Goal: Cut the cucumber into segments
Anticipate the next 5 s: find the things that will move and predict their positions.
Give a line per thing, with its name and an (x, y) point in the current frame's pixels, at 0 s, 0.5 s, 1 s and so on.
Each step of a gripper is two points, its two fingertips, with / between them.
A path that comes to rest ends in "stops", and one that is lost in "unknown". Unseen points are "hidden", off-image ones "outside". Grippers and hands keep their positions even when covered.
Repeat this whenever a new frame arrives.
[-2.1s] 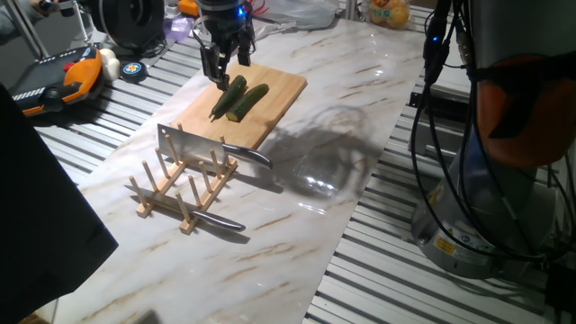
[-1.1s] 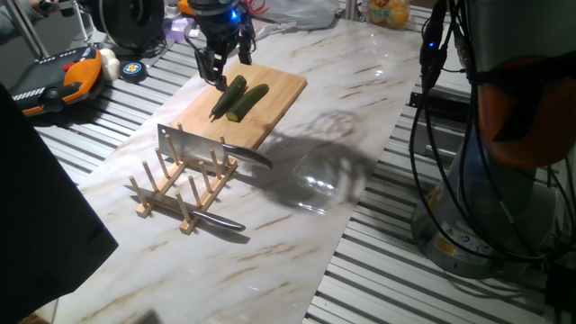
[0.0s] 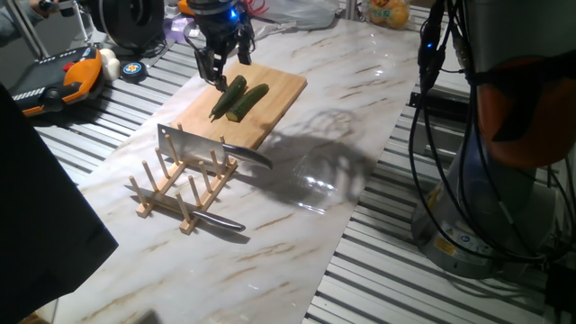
gripper: (222, 89)/(246, 64) (216, 89)/(241, 65) (209, 96)/(234, 73) (206, 108)/(232, 85) (202, 116)/(228, 94) (195, 122)/(222, 101) (190, 124)/(216, 102) (188, 131)/(214, 110) (185, 136)/(212, 116) stops

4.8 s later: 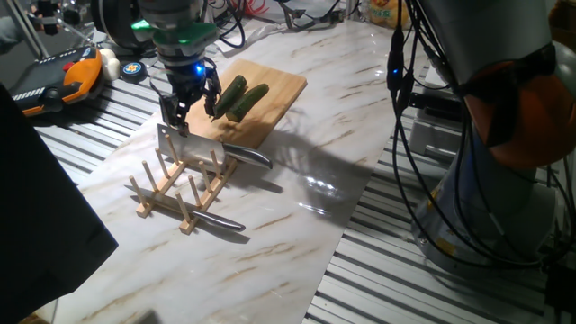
gripper: (185, 136)/(212, 116) (185, 136)/(212, 116) (185, 136)/(212, 116) (182, 138)/(210, 120) (184, 150)/(211, 131) (187, 154)/(214, 137) (187, 154)/(214, 137) (187, 153)/(214, 136) (187, 152)/(214, 137) (190, 153)/(212, 140) (191, 150)/(211, 140)

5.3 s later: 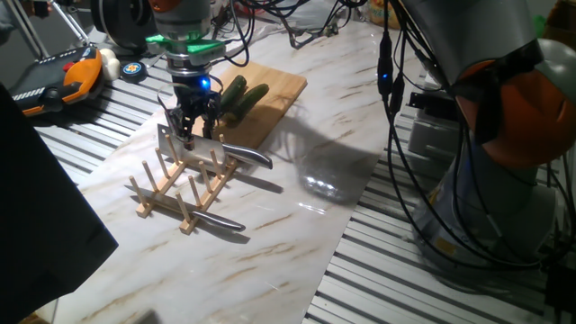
steel cleaver: (207, 149) (207, 149) (207, 149) (207, 149) (206, 150) (203, 151) (201, 150) (200, 148) (201, 141) (202, 132) (203, 125)
slim steel knife: (187, 210) (187, 210) (187, 210) (187, 210) (183, 209) (177, 209) (173, 210) stops
gripper: (192, 150)/(209, 141) (194, 147)/(206, 142) (193, 147)/(202, 142) (193, 149)/(201, 145) (196, 147)/(197, 147) (195, 147)/(195, 146) (192, 145)/(192, 145) (191, 144)/(192, 144) (191, 141)/(191, 141) (191, 136)/(191, 135) (193, 118)/(194, 118)

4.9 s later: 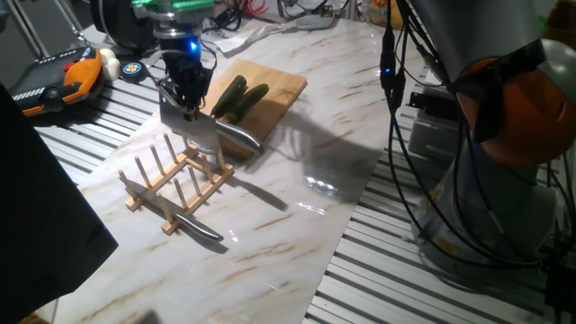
steel cleaver: (203, 125) (207, 116) (212, 104) (217, 96) (221, 92) (225, 88) (229, 86) stops
gripper: (192, 123)/(192, 123) (196, 111)/(196, 111) (200, 100)/(201, 100) (205, 91)/(206, 91) (209, 88)/(209, 87) (215, 83)/(216, 83) (219, 81)/(220, 81) stops

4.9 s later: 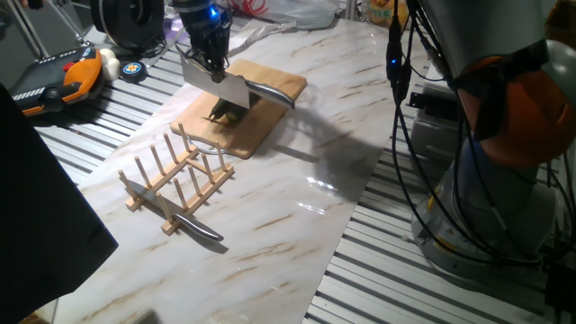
steel cleaver: (229, 86) (229, 73) (234, 64) (241, 62) (243, 69) (239, 73) (236, 77) (236, 79) stops
gripper: (220, 81)/(220, 80) (220, 71)/(220, 70) (225, 61)/(226, 60) (233, 60)/(233, 60) (235, 67)/(236, 66) (231, 71)/(231, 71) (228, 75)/(228, 75) (229, 78)/(229, 78) stops

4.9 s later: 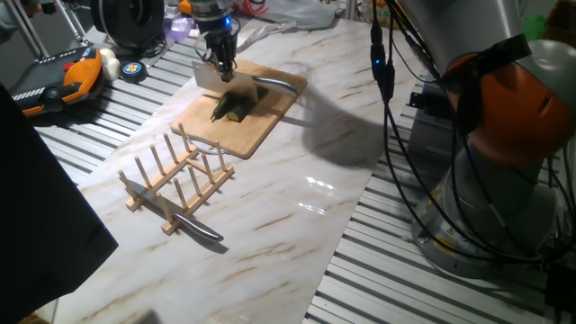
gripper: (229, 81)/(230, 81) (230, 83)/(230, 82) (231, 86)/(231, 85) (232, 87)/(232, 87) (232, 89)/(233, 89) (233, 91)/(233, 91) (234, 93)/(235, 92) (235, 93)/(235, 93) (234, 89)/(235, 89) (233, 79)/(233, 79) (231, 77)/(232, 77)

